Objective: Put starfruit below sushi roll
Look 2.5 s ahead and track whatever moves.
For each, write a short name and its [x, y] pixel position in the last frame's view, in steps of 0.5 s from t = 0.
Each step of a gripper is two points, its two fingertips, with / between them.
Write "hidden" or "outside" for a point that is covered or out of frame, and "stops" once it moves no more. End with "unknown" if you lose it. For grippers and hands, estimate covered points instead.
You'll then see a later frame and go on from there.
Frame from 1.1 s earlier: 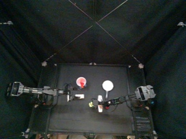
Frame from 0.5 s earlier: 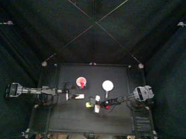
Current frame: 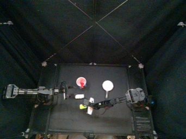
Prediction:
robot's right gripper: [83, 110]/[84, 104] [79, 112]/[81, 107] stops

